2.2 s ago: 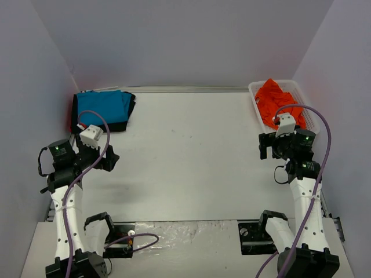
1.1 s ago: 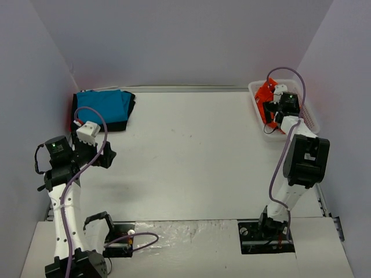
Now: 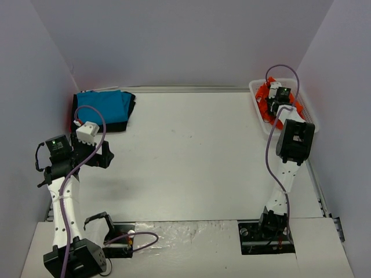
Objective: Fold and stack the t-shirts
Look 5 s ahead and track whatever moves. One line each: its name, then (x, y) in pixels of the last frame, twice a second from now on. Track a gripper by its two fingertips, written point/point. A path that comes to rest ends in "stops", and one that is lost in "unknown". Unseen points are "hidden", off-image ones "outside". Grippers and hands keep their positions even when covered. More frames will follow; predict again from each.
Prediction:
orange t-shirt: (278, 107) (277, 109) (279, 111) (271, 117) (241, 134) (245, 133) (246, 133) (247, 132) (248, 131) (249, 130) (252, 126)
robot's right gripper: (272, 112)/(273, 112) (276, 112)/(278, 112) (281, 107)/(282, 107) (260, 84)/(262, 83) (223, 131)/(235, 115) (239, 127)/(254, 117) (254, 127)/(263, 123) (256, 126)/(265, 123) (257, 123)/(265, 121) (262, 118)/(263, 117) (263, 111)/(264, 111)

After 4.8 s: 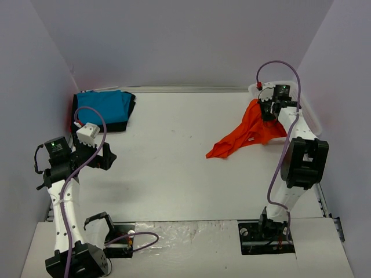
orange t-shirt: (251, 129) (251, 123) (208, 145) (196, 160) (193, 164) (193, 164) (195, 164) (199, 165) (204, 166) (205, 166) (205, 160)
robot's left gripper: (96, 149)/(116, 156) (96, 150)/(116, 156) (96, 150)/(115, 156) (95, 150)/(115, 156) (102, 148)/(120, 155) (106, 144)/(124, 152) (122, 125)/(138, 135) (180, 121)/(190, 129) (196, 124)/(206, 130) (205, 130)/(213, 135) (210, 134)/(211, 134)
robot's right gripper: (262, 118)/(264, 117) (245, 98)/(246, 97) (205, 130)/(206, 128) (211, 165)/(214, 153) (211, 173)/(214, 161) (210, 178)/(212, 170) (220, 173)/(220, 172) (233, 166)/(234, 165) (243, 166)/(244, 165) stops

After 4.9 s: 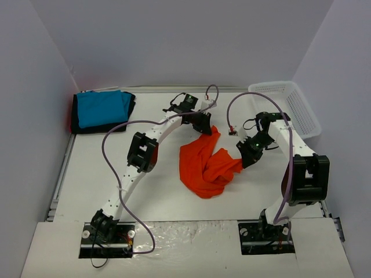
orange t-shirt: (205, 166) (205, 137) (182, 127) (205, 155) (205, 155) (205, 155) (205, 155) (205, 155) (205, 155) (204, 154) (198, 144)
robot's left gripper: (211, 135)/(212, 135) (166, 98)/(167, 98) (123, 123)/(127, 127) (130, 159)/(136, 175) (151, 172)/(154, 181) (154, 177)/(156, 182) (161, 187)/(163, 193) (158, 187)/(160, 194) (161, 190)/(162, 196) (159, 191)/(159, 192) (154, 152)/(154, 153)
robot's right gripper: (244, 167)/(244, 166) (254, 138)/(255, 138) (256, 138)/(257, 137) (257, 154)/(258, 153) (255, 157)/(256, 156) (254, 157)/(255, 157) (253, 161)/(254, 160) (252, 161)/(253, 161) (252, 162)/(252, 162) (251, 165)/(252, 165) (256, 150)/(257, 149)

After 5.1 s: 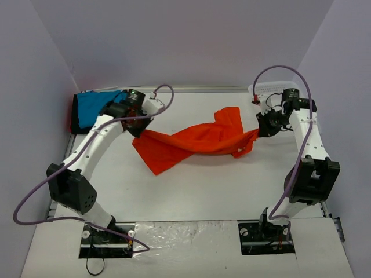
orange t-shirt: (196, 141) (191, 133) (191, 136) (190, 147) stops
robot's left gripper: (141, 134)/(142, 135) (130, 123)/(131, 124) (125, 126)/(126, 126) (130, 144)/(131, 145) (132, 146)/(132, 146) (132, 147)/(133, 147) (132, 147)/(133, 148) (133, 149)/(134, 150) stops
robot's right gripper: (259, 136)/(260, 135) (261, 116)/(262, 116) (255, 144)/(261, 138) (241, 159)/(244, 154) (229, 166)/(230, 163) (221, 173)/(222, 170) (220, 167)/(221, 164) (221, 167)/(222, 164) (222, 165)/(223, 163) (221, 167)/(222, 165) (220, 168)/(220, 167)

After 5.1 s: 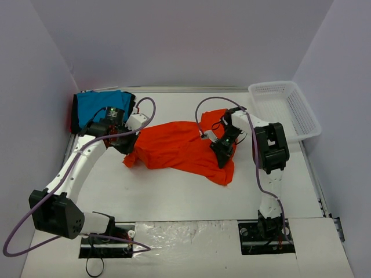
orange t-shirt: (190, 147) (189, 144) (189, 130) (186, 125) (186, 149) (196, 151) (198, 150) (199, 150) stops
robot's left gripper: (132, 150)/(133, 151) (131, 148)/(132, 149) (126, 106)/(127, 107) (103, 110)/(105, 111) (90, 111)/(92, 112) (126, 101)/(128, 103) (129, 108)/(144, 120) (120, 121)/(137, 135) (122, 126)/(138, 138) stops
robot's right gripper: (220, 168)/(220, 168) (225, 159)/(226, 158) (241, 106)/(242, 105) (264, 101)/(265, 100) (290, 92)/(292, 91) (267, 89)/(269, 88) (248, 101)/(267, 92) (237, 116)/(243, 112) (222, 119)/(223, 119) (217, 120)/(218, 120) (216, 116)/(217, 115)

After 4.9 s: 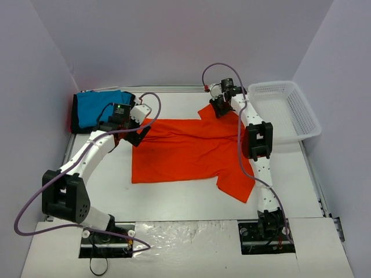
orange t-shirt: (201, 150) (201, 144) (202, 139) (202, 136) (202, 136) (202, 136) (202, 136) (202, 136) (200, 135) stops
robot's left gripper: (121, 127)/(138, 139) (120, 128)/(137, 140) (120, 132)/(137, 144) (120, 134)/(136, 146) (121, 132)/(137, 146) (134, 158)/(141, 177) (135, 154)/(141, 173) (141, 162)/(141, 163) (132, 147)/(133, 148) (135, 149)/(136, 150) (132, 149)/(132, 149)
robot's right gripper: (216, 118)/(217, 118) (220, 105)/(221, 104) (225, 99)/(226, 98) (217, 100)/(224, 94) (234, 98)/(243, 92) (258, 143)/(269, 137) (263, 146)/(275, 142) (263, 146)/(276, 142) (252, 149)/(260, 142) (226, 190)/(227, 181) (231, 198)/(232, 189)

